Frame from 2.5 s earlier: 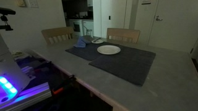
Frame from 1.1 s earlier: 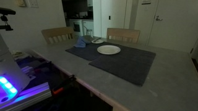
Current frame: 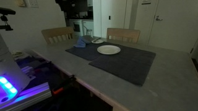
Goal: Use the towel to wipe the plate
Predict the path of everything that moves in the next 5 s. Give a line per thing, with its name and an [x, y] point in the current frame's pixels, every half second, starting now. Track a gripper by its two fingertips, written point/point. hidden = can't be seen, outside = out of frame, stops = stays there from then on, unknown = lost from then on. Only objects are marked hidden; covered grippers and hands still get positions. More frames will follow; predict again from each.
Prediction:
gripper: [74, 11]/[64, 11] [75, 17]/[65, 16] [77, 22]/[67, 21] [78, 31]/[69, 29] [79, 35]/[71, 33] [78, 35]/[70, 33] [82, 37]/[73, 36] [82, 42]/[74, 41] [86, 41]/[78, 41] [85, 42]/[78, 41] [84, 42]/[76, 41]

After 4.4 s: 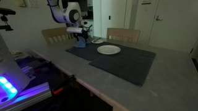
blue towel: [82, 42] [81, 43] [81, 43] [81, 43] [81, 42] [86, 39] [94, 37] [103, 37] [108, 38] [110, 40] [112, 42]
gripper: [86, 42]/[78, 41] [84, 42]/[76, 41] [83, 42]/[79, 42] [81, 43]/[80, 42] [80, 42]/[79, 42] [85, 38]/[84, 38] [93, 36]/[92, 36] [103, 35]/[103, 35] [109, 37]/[108, 37] [110, 41]/[110, 41] [110, 41]/[110, 41]

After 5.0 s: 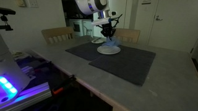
blue towel: [112, 42] [112, 42] [112, 42] [112, 44] [112, 48] [112, 49] [111, 49] [110, 49] stops
gripper: [110, 41]/[110, 41] [110, 41]/[110, 41] [110, 41]/[110, 41] [111, 42]/[110, 42] [111, 47]/[111, 47] [112, 49]/[111, 49] [112, 49]/[111, 49] [110, 49]/[109, 49] [108, 48]/[107, 48] [107, 50]/[107, 50] [109, 51]/[108, 51]

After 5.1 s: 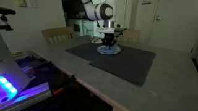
blue towel: [109, 49] [110, 49] [110, 48] [109, 48] [110, 49] [113, 50] [113, 50] [109, 48] [107, 48] [105, 48] [107, 49]
gripper: [109, 51]/[108, 51] [110, 50]/[110, 50] [110, 49]/[109, 49] [108, 49]/[107, 49] [109, 51]/[108, 51] [114, 52]/[113, 52] [114, 51]/[113, 51] [109, 49]/[109, 49] [106, 49]/[105, 49] [106, 50]/[105, 50] [108, 50]/[107, 50]

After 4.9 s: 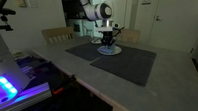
blue towel: [107, 49] [107, 48] [106, 48] [109, 49] [112, 49] [113, 49] [108, 46] [102, 44] [93, 42] [86, 43] [83, 43]
gripper: [108, 50]/[107, 50] [109, 49]/[108, 49] [107, 49]/[106, 49] [109, 49]/[109, 49] [113, 50]/[113, 50] [115, 50]/[114, 50] [110, 49]/[110, 49] [103, 45]/[102, 45] [92, 40]/[92, 40] [85, 41]/[85, 41] [82, 43]/[81, 43]

